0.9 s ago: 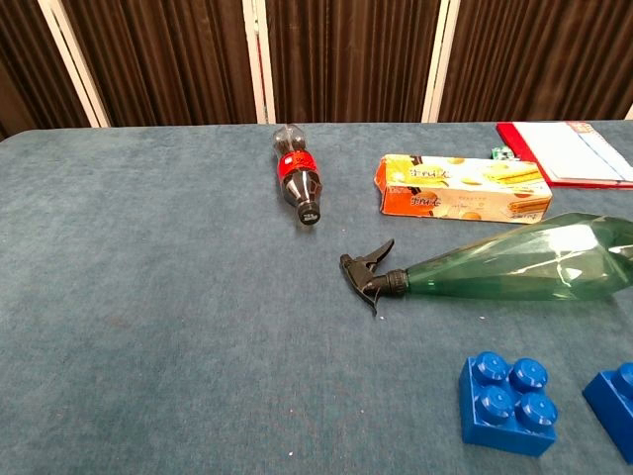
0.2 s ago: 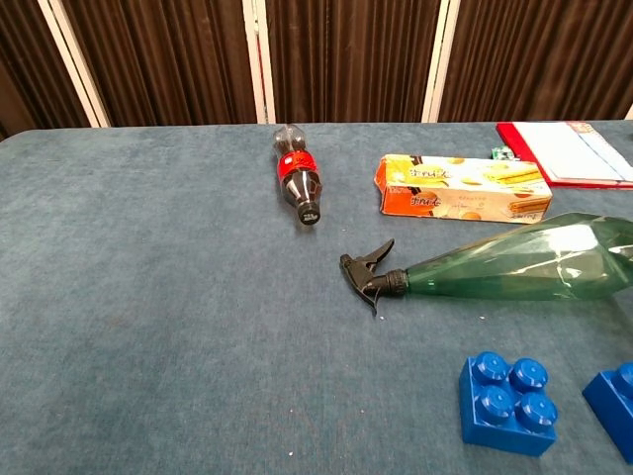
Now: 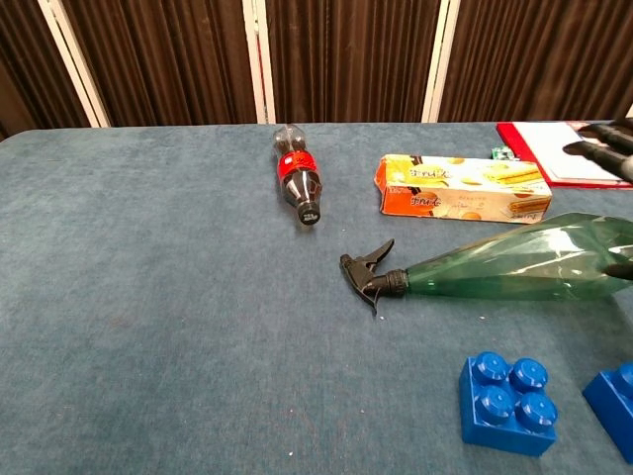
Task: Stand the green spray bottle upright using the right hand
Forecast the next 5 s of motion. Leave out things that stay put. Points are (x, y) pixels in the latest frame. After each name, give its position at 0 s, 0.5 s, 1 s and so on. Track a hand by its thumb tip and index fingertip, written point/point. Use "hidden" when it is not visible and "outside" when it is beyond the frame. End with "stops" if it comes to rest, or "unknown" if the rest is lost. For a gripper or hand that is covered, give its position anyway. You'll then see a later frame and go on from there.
green spray bottle: (525, 265) (508, 255) (501, 251) (501, 250) (472, 240) (443, 185) (478, 134) (481, 165) (504, 165) (525, 171) (532, 179)
right robot hand: (603, 270)/(564, 148) (540, 289)/(497, 181) (498, 296)/(465, 217) (480, 290)/(458, 232) (451, 274)/(438, 216) (428, 224)/(429, 157) (452, 169)/(475, 113) (456, 193)/(483, 151) (481, 182)/(512, 147) (502, 183)/(536, 152) (508, 204)/(543, 167)

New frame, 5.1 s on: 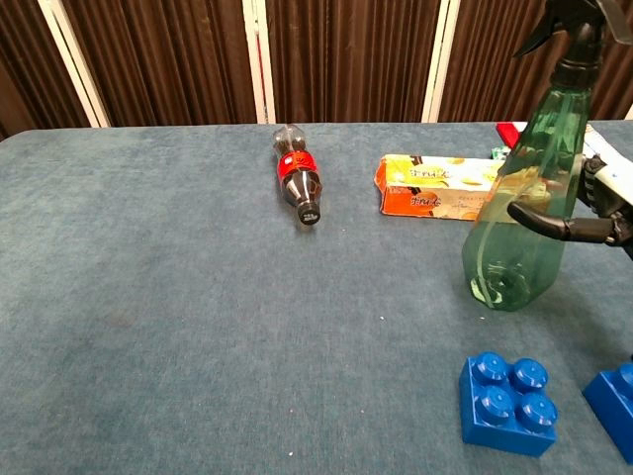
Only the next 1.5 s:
right robot hand: (508, 208)/(544, 170) (505, 237)/(543, 169) (549, 221)/(578, 139) outside

